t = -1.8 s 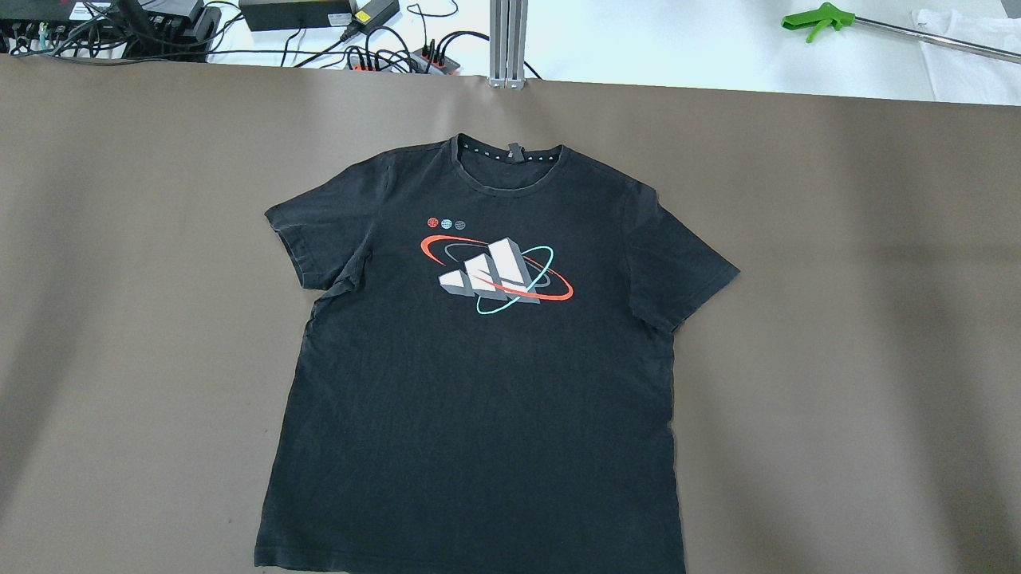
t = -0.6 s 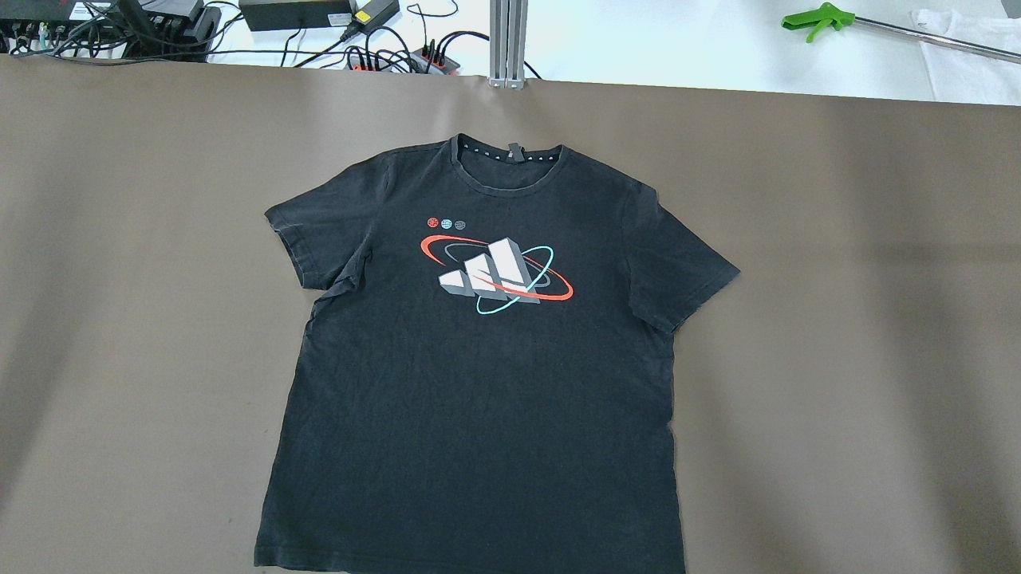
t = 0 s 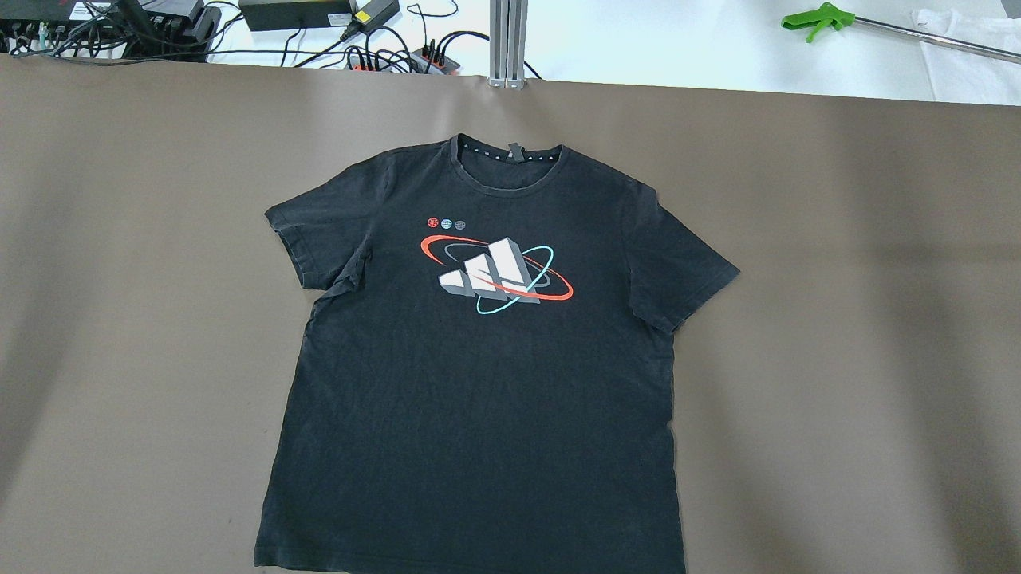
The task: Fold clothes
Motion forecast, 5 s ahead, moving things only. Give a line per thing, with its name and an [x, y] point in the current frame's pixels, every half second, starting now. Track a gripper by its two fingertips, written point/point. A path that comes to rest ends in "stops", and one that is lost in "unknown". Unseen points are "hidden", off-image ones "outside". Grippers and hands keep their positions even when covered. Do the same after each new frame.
robot's left gripper: outside outside outside [10, 118]/[78, 130] [151, 129]/[207, 134] [216, 123]/[267, 122] [255, 118]/[306, 115] [272, 107]/[323, 104] stops
robot's right gripper: outside outside outside [990, 208]/outside [904, 203]/[961, 195] [811, 209]/[863, 205] [760, 222]/[807, 222] [724, 245]/[770, 247] [718, 258]/[764, 261] [714, 267]/[757, 269] [716, 270]/[743, 271]

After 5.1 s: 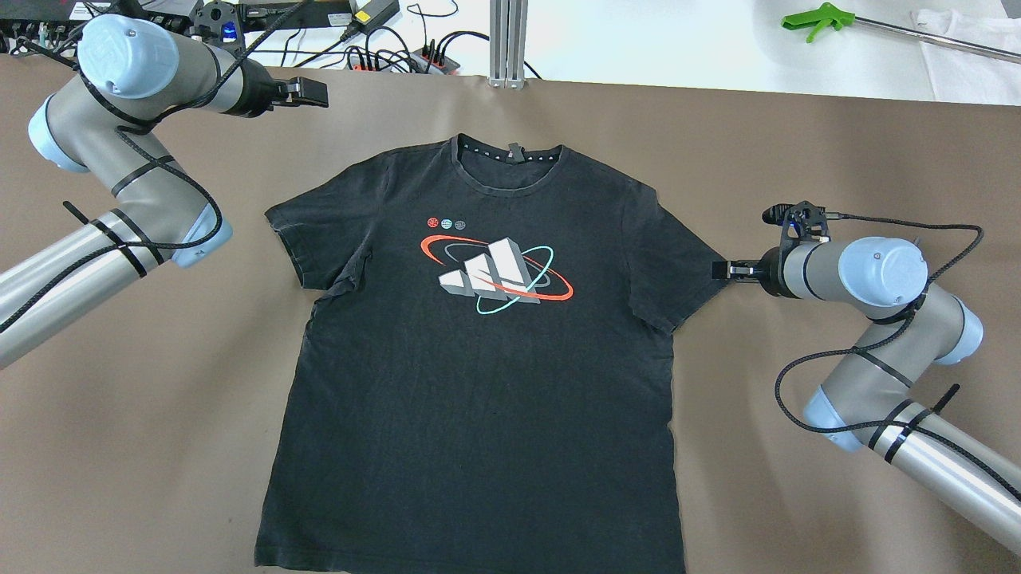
robot's left gripper: [273, 106]/[323, 103] [272, 106]/[322, 102] [271, 106]/[322, 102] [270, 107]/[320, 104] [268, 110]/[318, 106] [269, 110]/[320, 108] [271, 112]/[321, 110] [265, 151]/[315, 157] [241, 191]/[290, 199] [242, 209]/[290, 217] [247, 210]/[295, 219]
robot's right gripper: [715, 269]/[742, 271] [709, 258]/[710, 258] [676, 235]/[677, 235] [606, 192]/[606, 192] [561, 184]/[562, 184] [556, 186]/[574, 187] [549, 188]/[599, 192] [611, 182]/[660, 190] [708, 188]/[756, 194] [755, 189]/[803, 194] [760, 188]/[807, 193]

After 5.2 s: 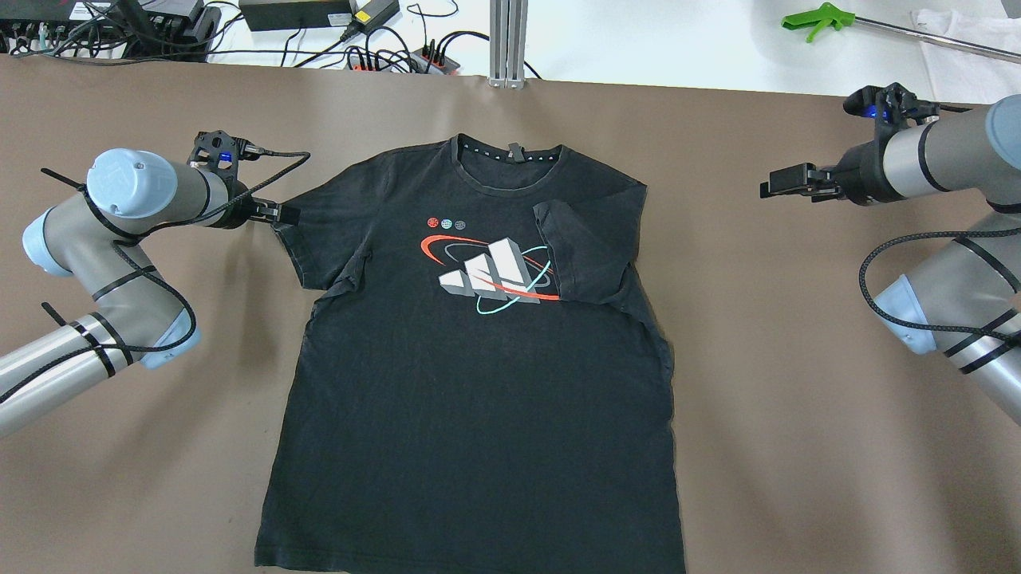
robot's left gripper: [249, 210]/[294, 218] [261, 214]/[292, 220] [278, 221]/[293, 223] [304, 206]/[311, 207] [364, 186]/[372, 185] [415, 186]/[423, 186] [419, 185]/[428, 185] [409, 171]/[451, 170] [387, 172]/[440, 168] [305, 236]/[357, 226] [260, 317]/[313, 297]
robot's right gripper: [760, 188]/[807, 193] [763, 192]/[811, 196] [764, 193]/[812, 197] [764, 193]/[812, 197] [764, 193]/[812, 197] [766, 193]/[813, 197] [765, 192]/[813, 196] [764, 191]/[812, 195] [760, 199]/[809, 205] [739, 277]/[789, 285] [718, 375]/[764, 386]

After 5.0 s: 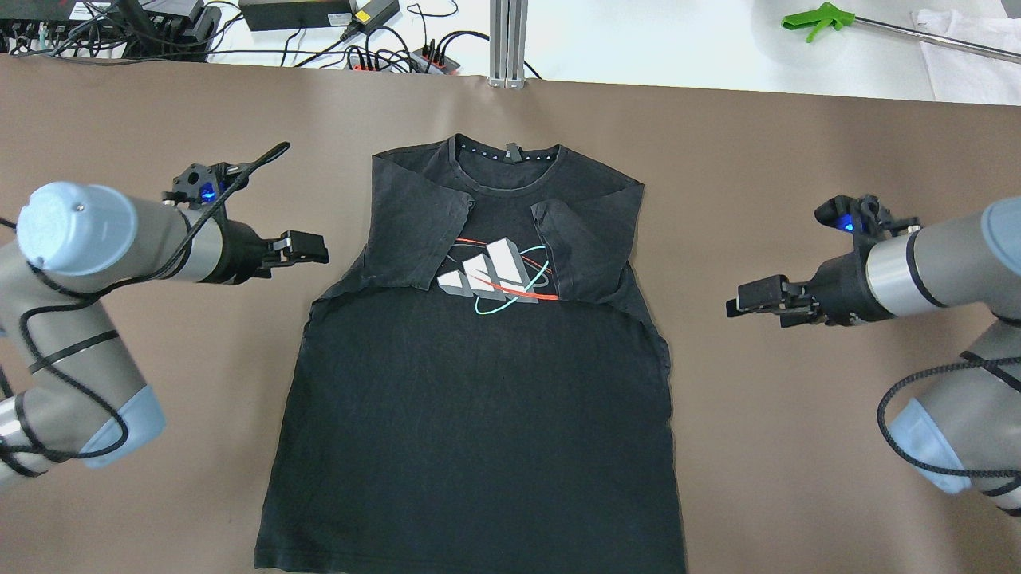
robot's left gripper: [260, 312]/[313, 292] [265, 350]/[318, 329] [264, 352]/[317, 332] [264, 355]/[318, 335] [264, 356]/[318, 336] [264, 355]/[318, 336] [263, 356]/[317, 336] [260, 360]/[314, 340] [252, 418]/[307, 404] [244, 488]/[298, 479] [251, 542]/[305, 536]
robot's right gripper: [718, 368]/[765, 379] [671, 471]/[718, 476] [640, 541]/[689, 541] [642, 566]/[691, 566] [646, 572]/[695, 572] outside outside outside outside outside outside

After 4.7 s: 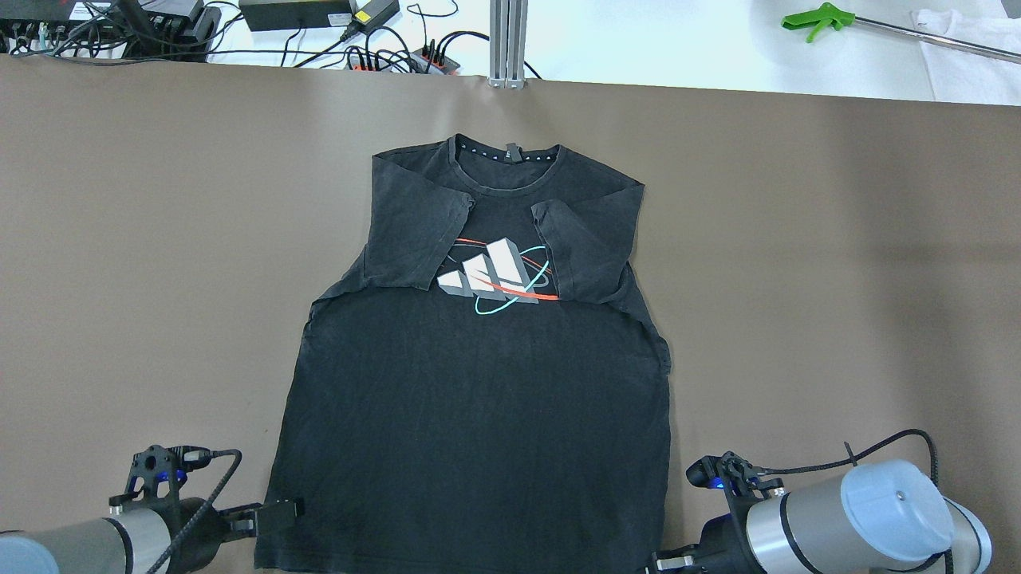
black printed t-shirt: [480, 375] [480, 375] [480, 376] [482, 386] [485, 397] [487, 407] [488, 419] [489, 431] [490, 409] [490, 378] [490, 370]
robot's left gripper: [250, 520]/[304, 513] [249, 548]/[304, 542] [257, 537]/[298, 533] [282, 535]/[283, 535] [276, 551]/[277, 550] outside outside outside [274, 461]/[275, 461] [281, 360]/[282, 359] [288, 327]/[289, 326]
robot's right gripper: outside [640, 572]/[642, 572] [639, 571]/[641, 570] [641, 566]/[643, 566] [664, 561]/[666, 561] outside outside [717, 532]/[718, 532] [711, 420]/[712, 421] [691, 365]/[692, 365] [683, 320]/[684, 321]

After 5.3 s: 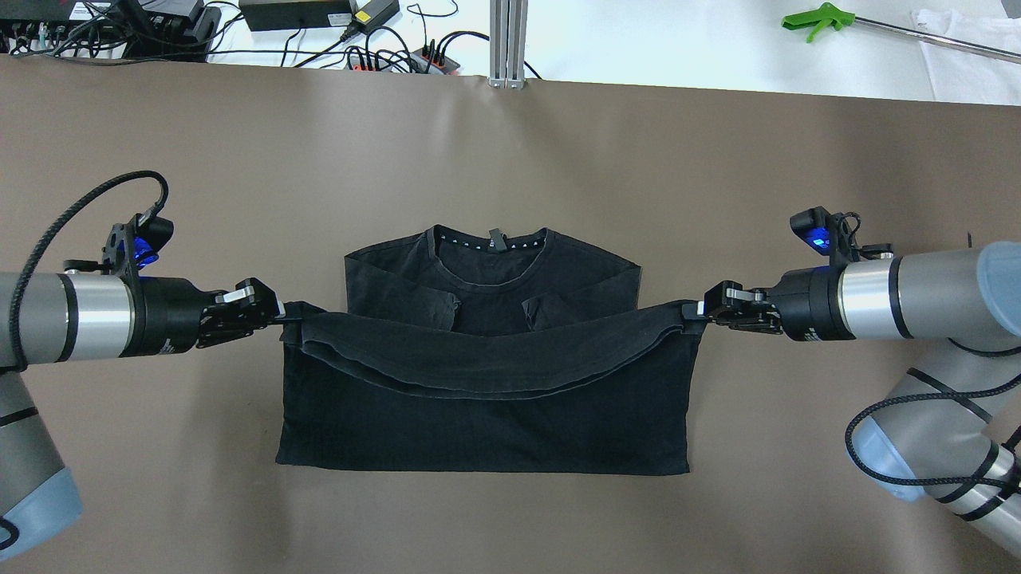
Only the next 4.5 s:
robot's left gripper: [309, 295]/[309, 294] [301, 270]/[302, 269] [291, 265]/[292, 265] [297, 256]/[298, 255] [325, 244]/[325, 243] [318, 244]/[331, 233] [289, 234]/[328, 201] [281, 220]/[323, 184] [277, 216]/[320, 180] [273, 214]/[316, 177]
robot's right gripper: [676, 294]/[678, 295] [674, 271]/[676, 271] [686, 264]/[687, 265] [678, 259]/[679, 259] [662, 248]/[663, 248] [662, 247]/[675, 254] [663, 262]/[702, 288] [652, 338]/[693, 367] [649, 394]/[693, 422] [651, 424]/[696, 450]

